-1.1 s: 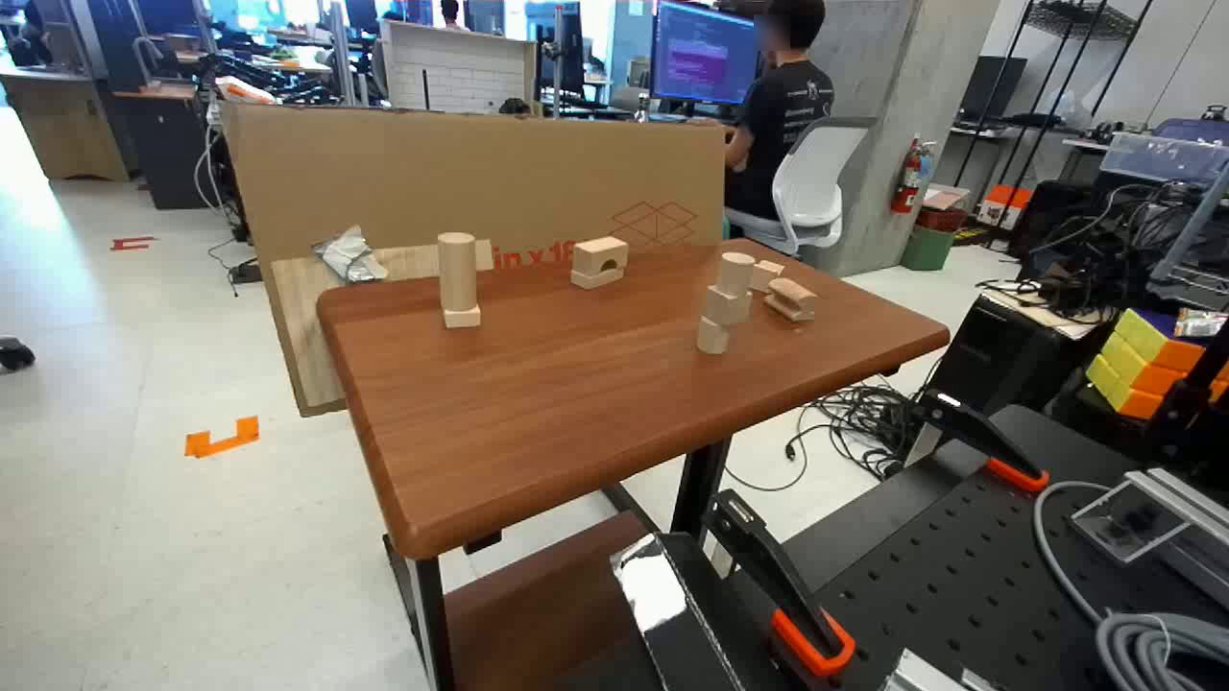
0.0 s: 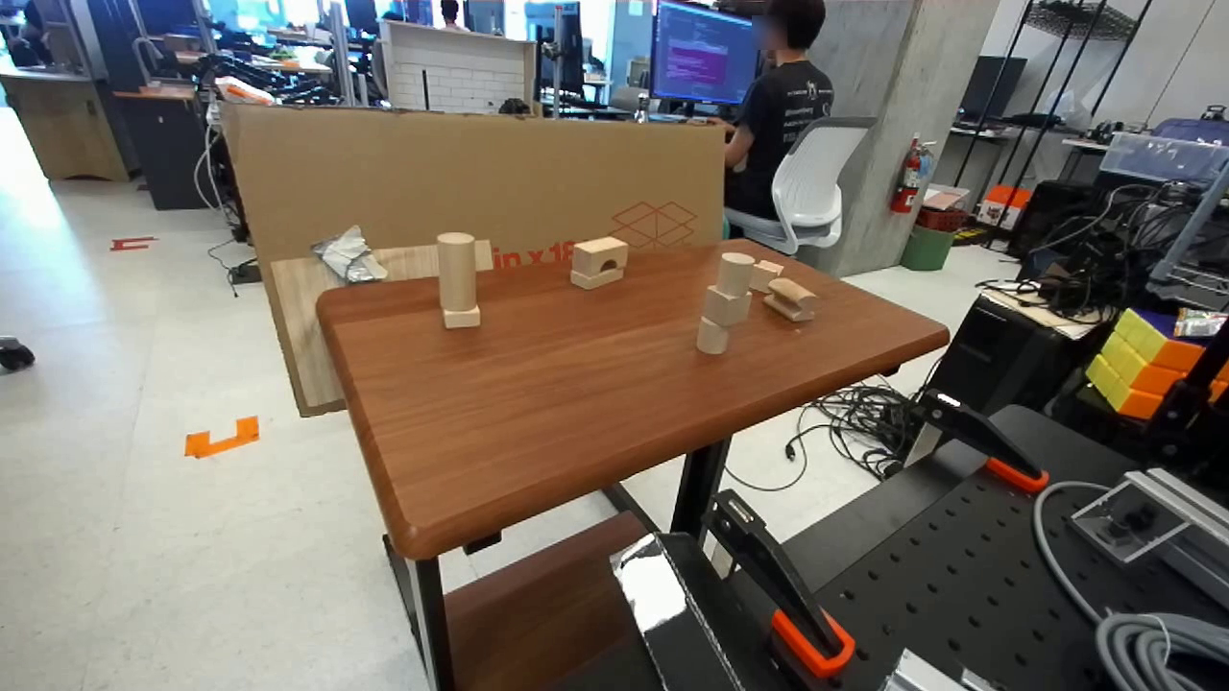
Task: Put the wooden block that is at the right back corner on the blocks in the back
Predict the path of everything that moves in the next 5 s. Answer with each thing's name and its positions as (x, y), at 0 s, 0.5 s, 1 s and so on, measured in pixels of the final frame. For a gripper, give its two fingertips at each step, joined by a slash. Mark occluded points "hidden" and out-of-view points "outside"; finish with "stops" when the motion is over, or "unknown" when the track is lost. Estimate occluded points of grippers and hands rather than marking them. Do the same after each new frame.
small wooden block: (766, 276) (766, 276) (766, 276) (766, 276) (766, 276) (766, 276) (766, 276) (766, 276) (766, 276) (733, 223) (680, 192)
gripper: outside (892, 4)/outside (857, 77)/(794, 63) (851, 136)/(799, 129) (846, 202)/(799, 204) (826, 242)/(783, 252) (801, 245)/(759, 258) (789, 250)/(748, 265) (780, 276)/(761, 284) (750, 237)/(734, 242) (670, 164)/(649, 164)

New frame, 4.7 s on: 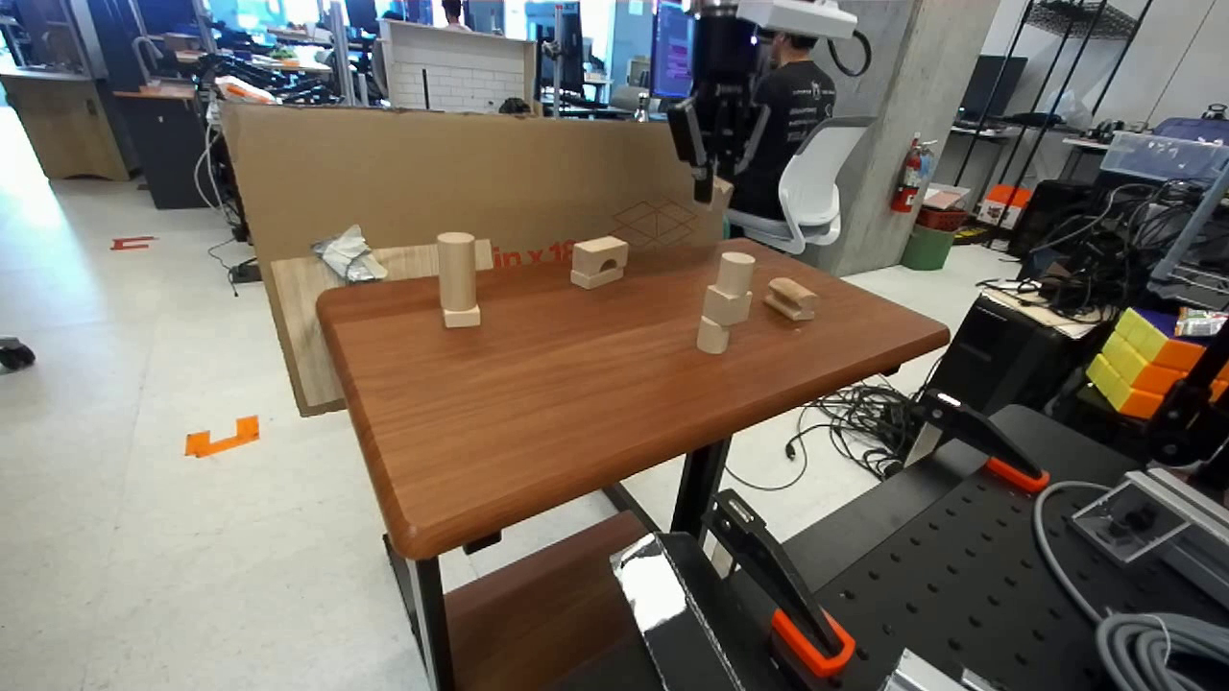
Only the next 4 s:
small wooden block: (714, 194) (663, 192) (626, 198) (627, 216) (625, 217) (616, 225) (612, 227) stops
gripper: (724, 200)/(706, 204) (655, 166)/(632, 166) (634, 210)/(611, 211) (638, 224)/(616, 226) (636, 221)/(616, 224) (626, 230)/(606, 233) (621, 235)/(602, 240) (619, 233)/(597, 238) (632, 200)/(580, 211)

